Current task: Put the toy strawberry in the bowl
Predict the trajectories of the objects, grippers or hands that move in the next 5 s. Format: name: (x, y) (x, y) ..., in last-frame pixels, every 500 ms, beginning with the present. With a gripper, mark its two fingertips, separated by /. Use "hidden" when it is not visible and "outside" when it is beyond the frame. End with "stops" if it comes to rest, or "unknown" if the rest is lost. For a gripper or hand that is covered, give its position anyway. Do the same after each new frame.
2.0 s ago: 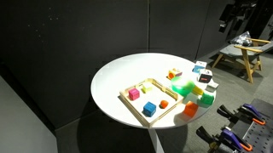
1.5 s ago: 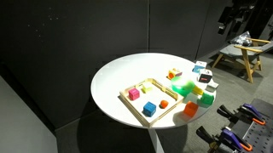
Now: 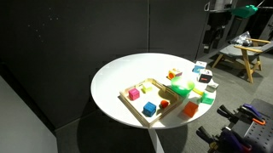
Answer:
gripper: (215, 49)/(207, 53) (209, 53)/(201, 58) (209, 53)/(201, 58) (202, 56)/(193, 62) (191, 63)/(181, 69) (179, 69)/(170, 75) (174, 77)/(166, 84) (174, 79)/(166, 86) (174, 79)/(166, 87) (172, 83)/(164, 91) (168, 87)/(161, 95)

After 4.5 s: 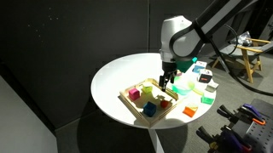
red toy strawberry: (164, 104) (164, 104) (164, 104) (164, 104) (164, 104) (164, 104) (164, 104) (164, 104) (164, 104) (165, 102) (166, 96)
gripper: (172, 83)/(164, 90) (168, 87)/(161, 95) (165, 88)/(158, 96) (164, 91)/(157, 99) (163, 92)/(156, 101) (163, 93)/(156, 101) (164, 93)/(157, 102) (164, 95)/(158, 104) (164, 98)/(159, 104) (163, 99)/(160, 103) (163, 95)/(160, 99)

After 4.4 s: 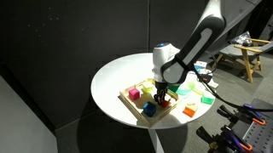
red toy strawberry: (165, 103) (166, 98) (167, 92) (171, 85) (182, 80) (191, 77) (194, 79) (190, 83) (176, 88) stops
gripper: (163, 100)/(160, 104) (163, 96)/(160, 100) (165, 89)/(161, 93) (169, 81)/(166, 85) (181, 76)/(177, 79) (191, 75)/(187, 76) (194, 77)/(189, 78) (191, 78)/(186, 80) (189, 78)/(181, 81) (189, 78)/(178, 81) (189, 76)/(180, 80)

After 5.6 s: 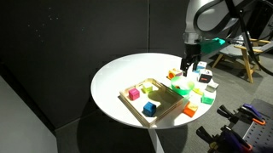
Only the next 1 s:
gripper: (195, 70)/(185, 76) (194, 63)/(185, 69) (199, 59)/(189, 65)

